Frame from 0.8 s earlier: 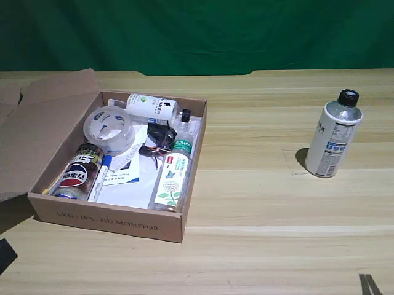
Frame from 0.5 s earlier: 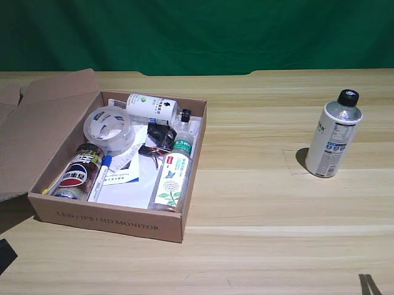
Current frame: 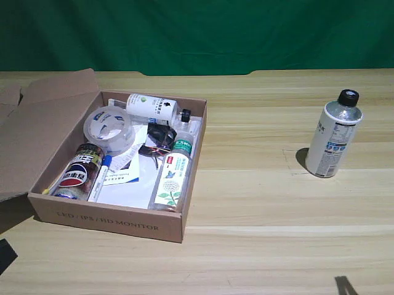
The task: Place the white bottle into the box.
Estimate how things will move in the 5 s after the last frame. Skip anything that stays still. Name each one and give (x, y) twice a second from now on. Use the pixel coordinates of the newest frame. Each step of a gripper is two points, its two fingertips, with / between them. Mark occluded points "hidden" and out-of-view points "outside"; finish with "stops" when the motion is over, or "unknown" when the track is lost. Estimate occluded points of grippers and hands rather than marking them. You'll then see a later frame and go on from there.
white bottle with black cap: (333, 136) (333, 136) (333, 136) (333, 136) (333, 136) (333, 136) (333, 136) (332, 135) (344, 132) (356, 128) (363, 127)
gripper: outside outside (368, 178)/outside (370, 166)/outside (358, 139)/outside (327, 138)/(366, 136) (333, 130)/(373, 130) (325, 146)/(362, 147) (318, 149)/(353, 151) (340, 161)/(360, 162) (353, 158)/(354, 158)

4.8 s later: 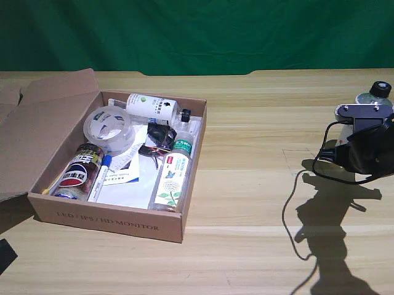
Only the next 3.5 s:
white bottle with black cap: (363, 127) (363, 127) (363, 127) (363, 127) (363, 127) (349, 105) (333, 80) (162, 88)
gripper: (358, 159)/(359, 159) (340, 124)/(340, 124) (328, 116)/(344, 118) (334, 112)/(375, 118) (351, 121)/outside (358, 137)/(391, 142) (330, 108)/(354, 108) (106, 91)/(129, 86)

